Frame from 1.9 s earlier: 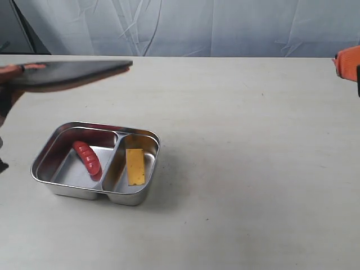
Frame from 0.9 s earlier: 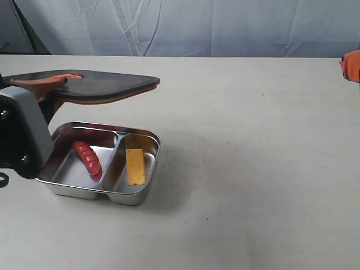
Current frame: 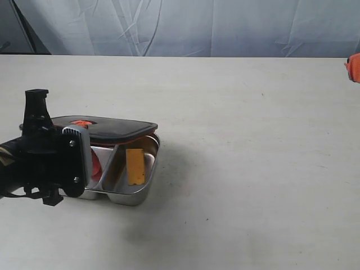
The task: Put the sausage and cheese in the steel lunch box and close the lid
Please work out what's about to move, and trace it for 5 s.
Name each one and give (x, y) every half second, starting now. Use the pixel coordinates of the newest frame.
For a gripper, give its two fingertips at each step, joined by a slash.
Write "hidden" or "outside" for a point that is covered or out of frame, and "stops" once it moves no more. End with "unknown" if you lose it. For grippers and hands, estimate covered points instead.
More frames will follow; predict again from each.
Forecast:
dark translucent lid with orange valve: (92, 127) (97, 134) (99, 138) (99, 141) (101, 147) (101, 150) (101, 150) (101, 150) (101, 150) (100, 151) (97, 153)
steel lunch box: (97, 163) (97, 163) (97, 164) (97, 166) (98, 171) stops
red sausage: (88, 159) hidden hidden hidden (91, 168) stops
yellow cheese slice: (135, 167) (135, 167) (135, 167) (136, 169) (138, 174) stops
robot's left gripper: (86, 127)/(88, 137) (95, 144)/(95, 153) (99, 152)/(98, 162) (101, 157)/(100, 170) (104, 166)/(99, 190) (105, 170)/(99, 196) (105, 170)/(99, 196) (105, 170)/(100, 196) (105, 170)/(100, 196) (105, 170)/(100, 196) (104, 166)/(100, 192)
robot's right gripper: (349, 66)/outside (352, 67)/outside (354, 67)/outside (354, 67)/outside (354, 67)/outside (355, 64)/outside (236, 80)/(237, 80) (187, 36)/(187, 36) (149, 87)/(149, 87) (136, 115)/(136, 115) (130, 119)/(130, 119)

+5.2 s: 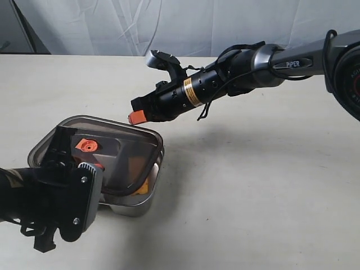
dark translucent lid with orange valve: (96, 154) (102, 144) (98, 155) (97, 157) (96, 158) (96, 158) (96, 158) stops
robot's left gripper: (103, 167)/(99, 195) (92, 128)/(96, 155) (69, 100)/(70, 102) (48, 87)/(49, 87) (37, 72)/(37, 72) (50, 71)/(51, 71) (61, 80)/(62, 80) (82, 97)/(82, 97) (89, 117)/(89, 117) (81, 103)/(81, 103) (41, 119)/(41, 119)
robot's right gripper: (130, 119)/(130, 119) (131, 118)/(131, 118) (112, 128)/(112, 128) (112, 106)/(112, 106) (120, 95)/(120, 95) (119, 97)/(119, 97) (146, 82)/(146, 82) (151, 81)/(151, 81) (151, 81)/(151, 81) (151, 106)/(151, 106) (151, 111)/(151, 111)

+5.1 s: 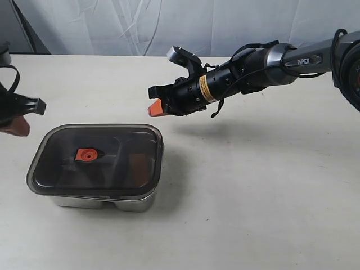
robot's left gripper: (29, 132)/(29, 132) (13, 151)/(13, 151) (18, 147)/(18, 146) (21, 145)/(21, 145) (34, 148)/(35, 148) (42, 147)/(42, 147) (46, 146)/(47, 146) stops
robot's right gripper: (150, 111)/(150, 111) (155, 86)/(155, 86) (233, 24)/(233, 24) (222, 105)/(222, 105) (174, 110)/(174, 110) (171, 119)/(171, 119) (165, 129)/(165, 129) (166, 132)/(166, 132) (166, 129)/(166, 129) (160, 132)/(160, 132) (162, 131)/(162, 131)

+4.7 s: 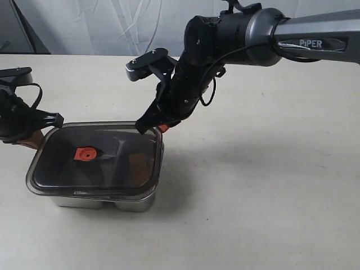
robot's left gripper: (47, 145)/(47, 145) (47, 145)/(47, 145) (47, 145)/(47, 145) (41, 147)/(42, 147) (11, 163)/(11, 163) (4, 184)/(5, 184) (10, 190)/(10, 190) (20, 194)/(20, 194) (22, 195)/(22, 196) (19, 181)/(20, 181) (21, 168)/(21, 168)
robot's right gripper: (161, 127)/(161, 127) (158, 132)/(158, 132) (167, 122)/(167, 122) (150, 113)/(150, 113) (149, 113)/(149, 113) (150, 114)/(150, 114) (150, 115)/(150, 115) (151, 115)/(151, 115) (155, 118)/(155, 118) (177, 169)/(177, 169) (160, 193)/(160, 193)

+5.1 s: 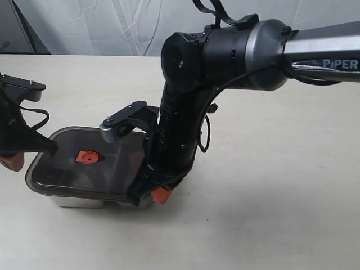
robot's left gripper: (21, 167)/(21, 167) (26, 166)/(26, 166) (30, 175)/(30, 176) (29, 176)/(29, 176) (18, 151)/(18, 151) (51, 141)/(52, 141) (56, 160)/(56, 160) (59, 164)/(60, 164) (66, 155)/(66, 155) (18, 149)/(18, 149) (23, 164)/(23, 164)
robot's right gripper: (158, 196)/(158, 196) (159, 210)/(159, 210) (157, 205)/(157, 205) (163, 197)/(163, 197) (164, 153)/(164, 153) (141, 139)/(141, 139) (142, 161)/(142, 161) (143, 166)/(143, 166) (143, 165)/(143, 165) (143, 165)/(143, 165) (145, 162)/(145, 162)

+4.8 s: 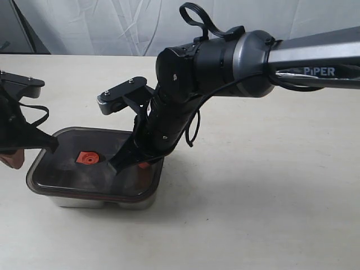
robot's left gripper: (21, 164)/(21, 164) (27, 169)/(28, 169) (34, 173)/(34, 173) (30, 167)/(30, 167) (28, 164)/(29, 164) (29, 164)/(29, 164) (29, 163)/(29, 163) (32, 164)/(32, 164) (45, 157)/(46, 157) (51, 170)/(52, 170) (54, 172)/(55, 172)
robot's right gripper: (143, 165)/(143, 165) (159, 130)/(159, 130) (163, 127)/(163, 127) (161, 144)/(161, 144) (156, 192)/(156, 192) (147, 212)/(147, 212) (154, 201)/(154, 201) (155, 190)/(155, 190) (144, 165)/(144, 165) (148, 170)/(148, 170) (153, 175)/(153, 175)

